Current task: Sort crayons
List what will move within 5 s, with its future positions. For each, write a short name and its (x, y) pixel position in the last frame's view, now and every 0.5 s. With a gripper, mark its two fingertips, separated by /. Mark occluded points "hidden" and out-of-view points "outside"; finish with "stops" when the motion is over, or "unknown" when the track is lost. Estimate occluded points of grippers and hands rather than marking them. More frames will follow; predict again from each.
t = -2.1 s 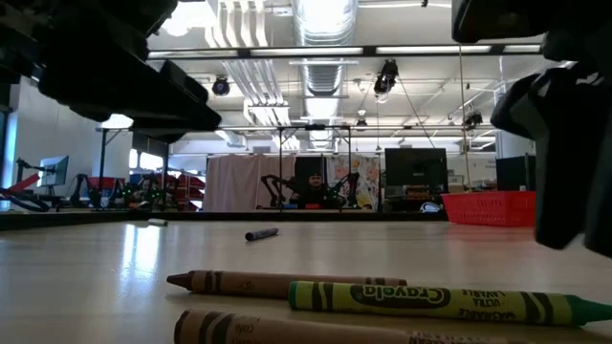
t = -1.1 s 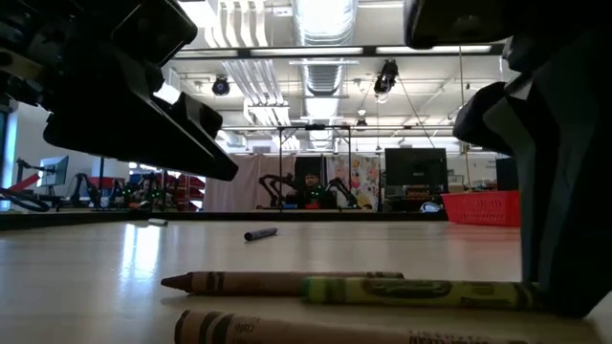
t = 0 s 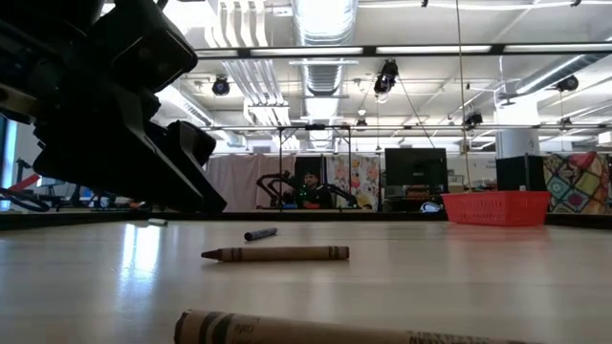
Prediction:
brown crayon: (276, 253) (274, 248) (274, 246) (243, 233) (213, 220) (189, 209) hidden hidden hidden hidden hidden
robot's left gripper: (216, 205)/(197, 203) (227, 202)/(213, 201) (238, 196)/(224, 197) (264, 226)/(255, 232) (260, 255)/(259, 255) (119, 174)/(119, 174) outside outside outside (53, 112)/(56, 113) (136, 172)/(150, 173)
robot's right gripper: outside outside outside outside outside (485, 49)/(489, 50) (451, 94)/(458, 93) (469, 109)/(476, 106) (477, 112)/(484, 110) (471, 110)/(478, 108) (470, 122)/(477, 119)

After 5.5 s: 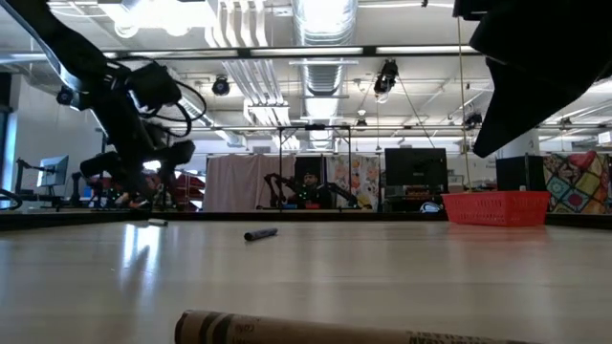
yellow crayon: (159, 222) (165, 221) (171, 221) (182, 221) (206, 223) (223, 224) (234, 225) (214, 214) (84, 171) hidden hidden
green crayon: (157, 223) (156, 223) (156, 223) (139, 223) (88, 226) hidden hidden hidden hidden hidden hidden
robot's left gripper: (151, 196)/(171, 193) (145, 224)/(166, 226) (167, 226)/(173, 228) (182, 218)/(182, 218) (195, 207)/(195, 207) (217, 203)/(225, 203) (223, 242)/(229, 243) (215, 214)/(216, 214) (95, 171)/(95, 171) outside outside
robot's right gripper: (481, 152)/(488, 147) (488, 157)/(495, 151) (490, 157)/(496, 151) (490, 158)/(496, 152) (490, 158)/(496, 152) (487, 158)/(493, 152) (488, 159)/(494, 153) (514, 178)/(519, 171) (507, 176)/(513, 170) (491, 169)/(497, 163) (489, 169)/(495, 164)

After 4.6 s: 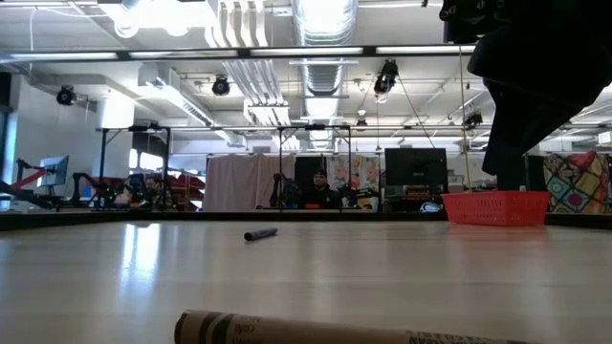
robot's left gripper: outside outside outside outside outside outside outside outside (61, 144)/(51, 148) (41, 186)/(45, 190) (26, 195)/(44, 195)

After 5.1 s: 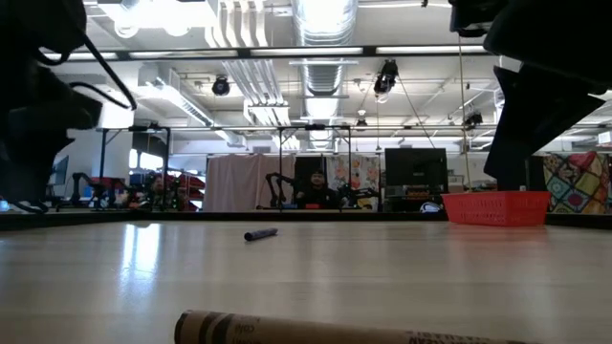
green crayon: hidden hidden hidden hidden hidden hidden hidden (4, 235) (70, 221) (165, 118) (250, 24)
robot's left gripper: (9, 200)/(29, 202) outside outside (51, 172)/(41, 173) outside outside outside outside (86, 209)/(85, 209) (189, 126)/(188, 126) (235, 3)/(235, 3)
robot's right gripper: (492, 172)/(497, 167) (499, 173)/(504, 168) (499, 173)/(504, 168) (499, 173)/(504, 169) (502, 173)/(507, 169) (502, 174)/(506, 169) (504, 174)/(508, 170) (513, 179)/(517, 175) (485, 160)/(490, 157) (449, 109)/(457, 109) (380, 64)/(389, 71)

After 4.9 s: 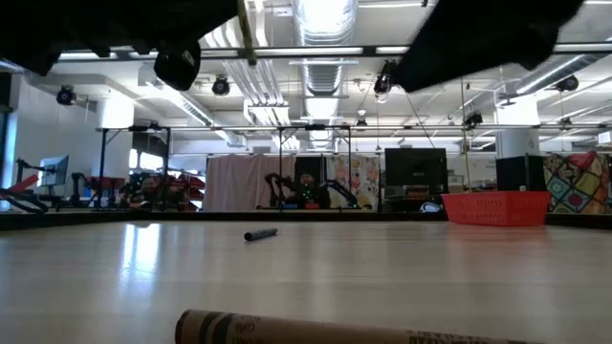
green crayon: (244, 19) (273, 44) (262, 215) (262, 237) (261, 260) (315, 253) (569, 97) hidden hidden hidden hidden
robot's left gripper: (236, 7)/(236, 7) (263, 24)/(263, 24) (274, 7)/(274, 7) (250, 62)/(250, 62) (197, 65)/(197, 65) (173, 85)/(173, 85) (176, 146)/(176, 146) (184, 132)/(184, 132) (200, 144)/(201, 138) (205, 145)/(209, 133) (237, 149)/(240, 135)
robot's right gripper: (400, 87)/(409, 92) (275, 25)/(286, 38) (277, 43)/(289, 51) (298, 178)/(309, 183) (231, 260)/(246, 257) (294, 258)/(295, 258) (532, 110)/(532, 110) outside outside outside outside

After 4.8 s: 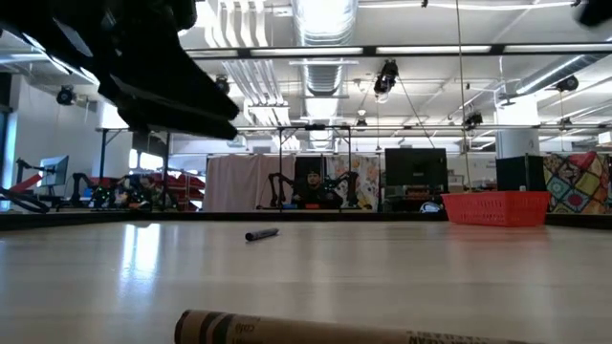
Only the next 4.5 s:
brown crayon: (368, 340) (368, 340) (368, 340) (405, 286) (547, 128) hidden hidden hidden hidden hidden
dark gray crayon: (262, 234) (262, 234) (262, 234) (262, 234) (262, 234) (262, 234) (262, 234) (262, 234) (252, 233) (251, 172)
robot's left gripper: (234, 131)/(236, 113) (245, 130)/(248, 113) (245, 130)/(249, 116) (241, 137)/(244, 125) (247, 148)/(255, 140) (257, 190)/(271, 189) (260, 196)/(274, 196) (259, 221)/(275, 223) (262, 245)/(265, 247) (289, 178)/(289, 178)
robot's right gripper: outside/(593, 30) (599, 47)/(493, 93) (568, 290)/(441, 250) (479, 333)/(475, 330) (570, 125)/(570, 126) outside outside outside outside (557, 24)/(561, 36)

